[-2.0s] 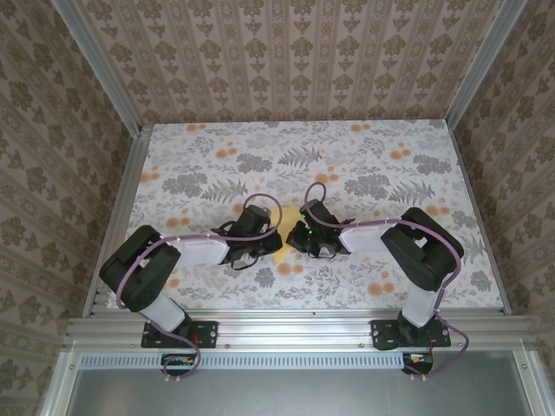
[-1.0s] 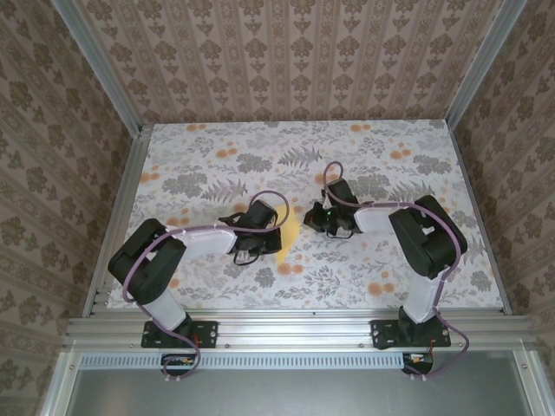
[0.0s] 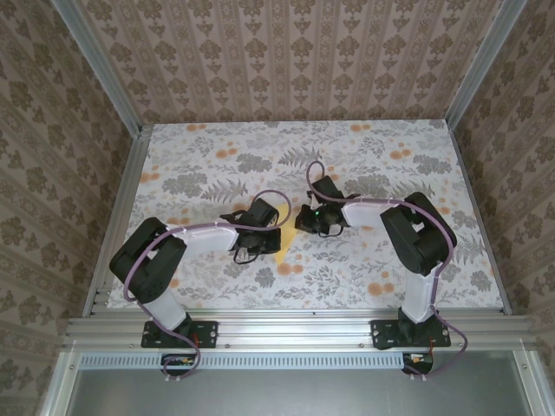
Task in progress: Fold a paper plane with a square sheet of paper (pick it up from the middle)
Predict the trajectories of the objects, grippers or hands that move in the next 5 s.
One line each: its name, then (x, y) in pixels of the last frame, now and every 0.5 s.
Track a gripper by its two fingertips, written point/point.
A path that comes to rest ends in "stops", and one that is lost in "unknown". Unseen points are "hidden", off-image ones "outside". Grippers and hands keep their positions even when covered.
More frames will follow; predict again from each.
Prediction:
yellow folded paper: (283, 229) (281, 230) (283, 230) (297, 223) (299, 223) (301, 223) (300, 223) (299, 223) stops
robot's left gripper: (275, 247)/(275, 247) (267, 243)/(272, 242) (247, 244)/(264, 240) (257, 246)/(275, 244) (272, 231)/(284, 230) (275, 228)/(282, 227) (275, 230)/(281, 229) (271, 228)/(278, 228) (263, 232)/(275, 231) (267, 235)/(276, 234) (267, 235)/(276, 234)
robot's right gripper: (297, 227)/(297, 227) (287, 212)/(288, 213) (288, 217)/(292, 218) (306, 205)/(321, 210) (310, 220)/(328, 229) (304, 223)/(316, 233) (301, 226)/(310, 234) (298, 225)/(307, 234) (297, 225)/(307, 234) (293, 227)/(301, 235) (293, 233)/(294, 234)

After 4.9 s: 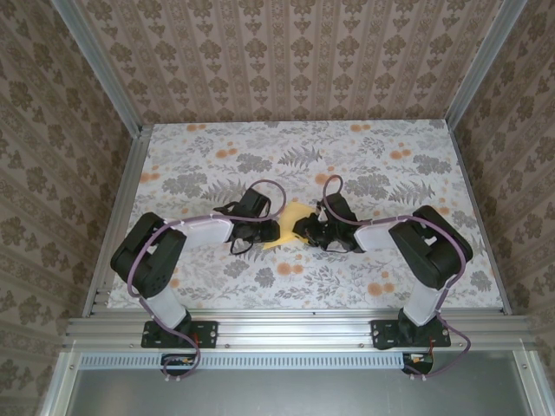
yellow folded paper: (296, 224) (305, 226) (314, 228) (316, 228) (316, 229) (315, 229) (314, 229) (312, 229) stops
robot's left gripper: (267, 235)/(275, 234) (268, 230)/(281, 231) (288, 238)/(301, 246) (294, 238)/(303, 246) (294, 240)/(302, 248) (294, 243)/(299, 248) (297, 247)/(298, 248) (293, 241)/(294, 242) (292, 243)/(292, 243) (290, 242)/(294, 243) (288, 238)/(295, 239)
robot's right gripper: (292, 232)/(296, 235) (305, 236)/(305, 237) (320, 243)/(320, 243) (314, 234)/(314, 234) (314, 234)/(314, 234) (312, 235)/(312, 235) (311, 220)/(321, 229) (311, 224)/(319, 229) (305, 228)/(312, 232) stops

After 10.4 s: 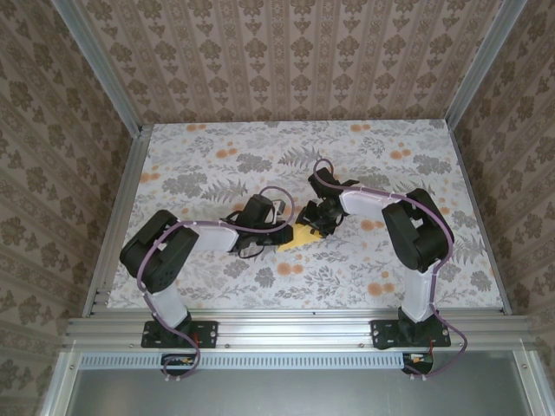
robot's left gripper: (289, 235)/(292, 235) (284, 230)/(288, 229) (286, 230)/(289, 230) (290, 234)/(293, 234) (294, 236)/(296, 236) (288, 241)/(290, 241) (287, 241)/(289, 241) (288, 237)/(290, 237) (290, 244)/(292, 244) (287, 246)/(289, 246) (285, 246)/(287, 246)

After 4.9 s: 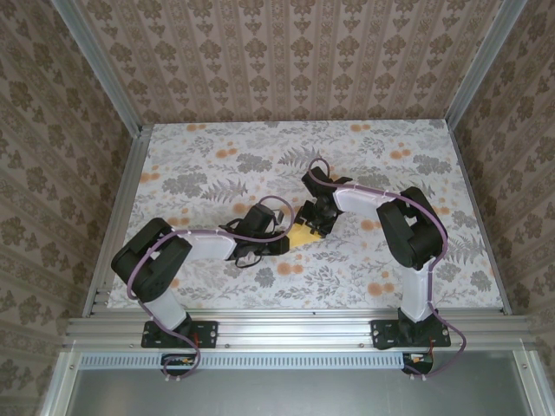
robot's right gripper: (302, 229)/(315, 237) (302, 229)/(315, 237) (302, 229)/(315, 237) (301, 229)/(315, 237) (300, 228)/(315, 237) (301, 228)/(315, 237) (297, 224)/(313, 232) (304, 221)/(311, 223) (294, 231)/(294, 232) (294, 233)/(294, 233) (306, 218)/(306, 218)

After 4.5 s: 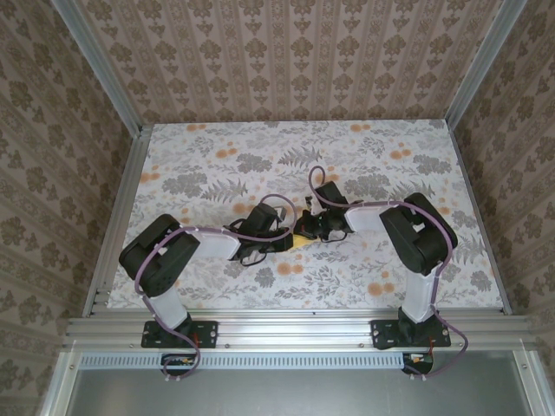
robot's left gripper: (290, 242)/(291, 242) (290, 243)/(290, 243) (289, 244)/(290, 244) (289, 244)/(289, 244) (289, 244)/(289, 244) (289, 244)/(289, 244) (288, 246)/(288, 246) (288, 246)/(288, 246) (288, 246)/(288, 246) (287, 246)/(288, 246) (280, 252)/(281, 252)
robot's right gripper: (294, 233)/(294, 233) (305, 219)/(305, 219) (327, 198)/(328, 198) (307, 216)/(309, 217) (298, 229)/(299, 230) (319, 208)/(320, 208) (314, 197)/(316, 198) (304, 231)/(306, 232) (300, 227)/(302, 228) stops

